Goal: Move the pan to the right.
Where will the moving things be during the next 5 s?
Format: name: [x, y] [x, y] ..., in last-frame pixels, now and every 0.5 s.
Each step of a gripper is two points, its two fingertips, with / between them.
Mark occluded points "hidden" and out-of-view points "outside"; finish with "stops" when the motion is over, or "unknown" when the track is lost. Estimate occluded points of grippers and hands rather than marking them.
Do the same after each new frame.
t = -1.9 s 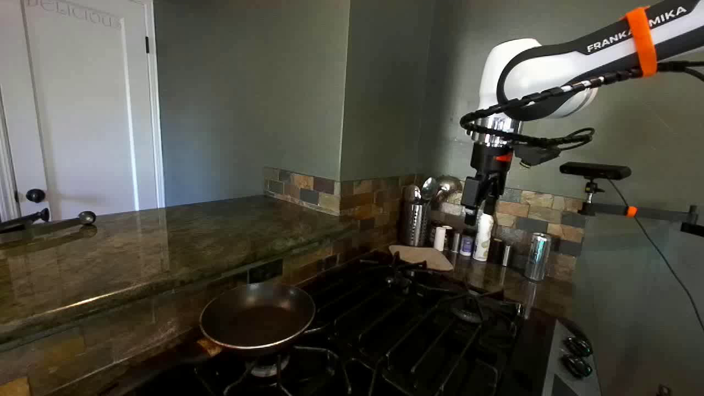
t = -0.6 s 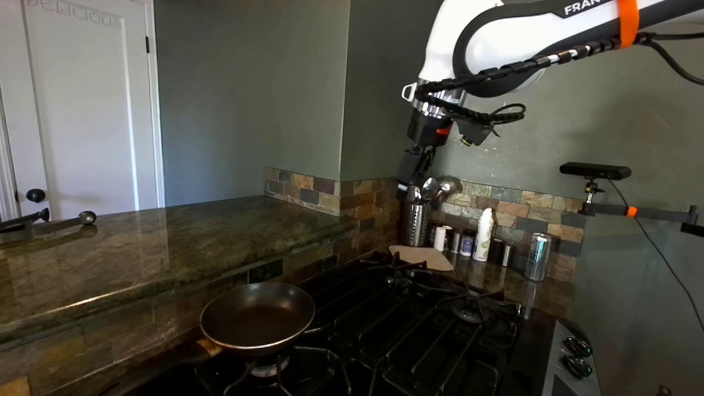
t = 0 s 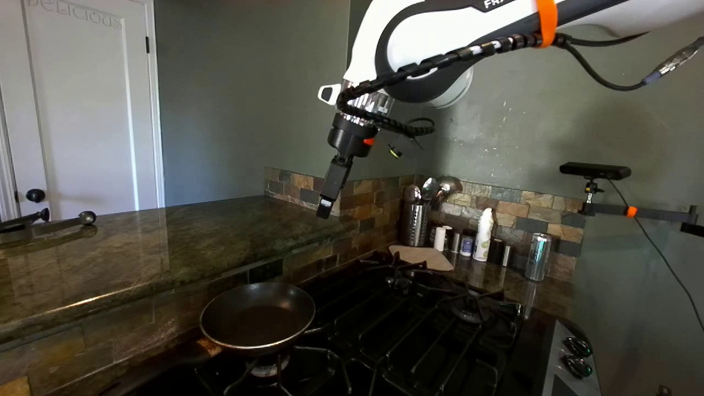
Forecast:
gripper: [331, 199]/[323, 217] [324, 199]/[318, 218] [267, 219]/[272, 248] [238, 253]/[249, 286] [222, 260]/[237, 293] [197, 281]/[220, 310] [178, 304]/[204, 326] [177, 306]/[203, 329] [169, 302]/[196, 330] [167, 321]/[195, 353] [181, 334]/[209, 366]

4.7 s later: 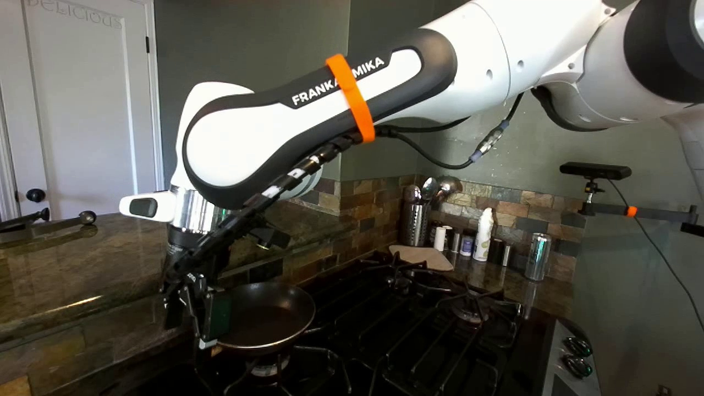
black frying pan: [240, 327] [240, 327] [240, 327] [240, 327] [240, 327] [241, 327] [243, 327] [245, 327] [260, 320] [268, 318] [269, 318]
gripper: [174, 328]/[201, 359] [184, 336]/[212, 367] [185, 338]/[215, 368] [179, 341]/[210, 369] [179, 358]/[194, 372] [173, 353]/[198, 376] [175, 364]/[187, 375] [177, 362]/[189, 373] [198, 347]/[210, 357] [208, 345]/[219, 354] [207, 343]/[219, 353]

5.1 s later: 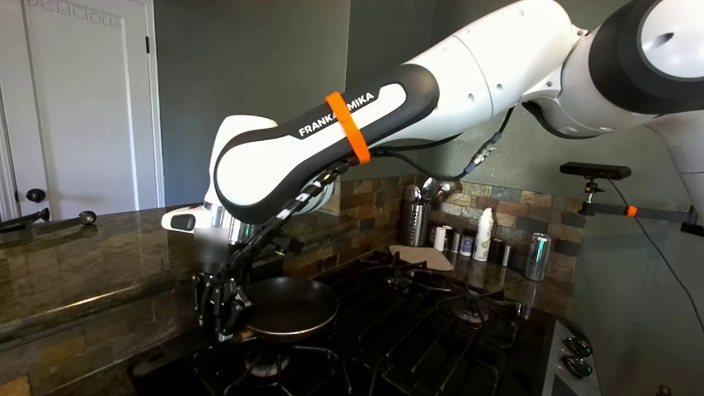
black frying pan: [269, 318] [287, 313] [305, 308] [307, 308] [314, 304] [329, 297] [343, 292] [347, 290] [361, 283] [370, 279] [377, 275]
gripper: [209, 342]/[220, 352] [228, 334]/[238, 343] [248, 329]/[258, 339] [249, 329]/[259, 338] [257, 326]/[267, 335] [278, 315]/[287, 324] [293, 310]/[303, 318] [298, 307]/[307, 315] [314, 295]/[323, 303] [324, 292]/[334, 299] [338, 290]/[347, 296]

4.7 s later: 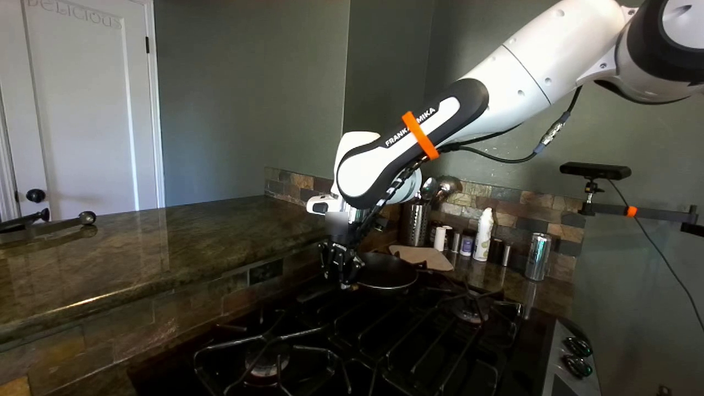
black frying pan: [373, 277] [380, 274] [387, 271] [392, 268] [397, 266] [403, 263] [407, 262] [404, 262] stops
gripper: [331, 291]/[341, 297] [338, 290]/[347, 296] [345, 286]/[355, 291] [357, 280]/[367, 285] [361, 278]/[370, 283] [367, 274]/[376, 279] [371, 271]/[380, 276] [367, 270]/[376, 275] [364, 271]/[372, 276] [357, 262]/[377, 274] [359, 256]/[377, 271]

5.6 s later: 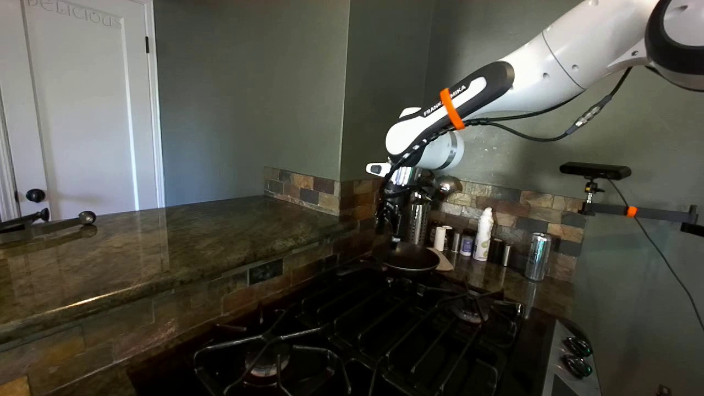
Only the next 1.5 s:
gripper: [380, 236]/[392, 250] [405, 214]/[417, 225] [418, 198]/[429, 208] [425, 193]/[434, 202]

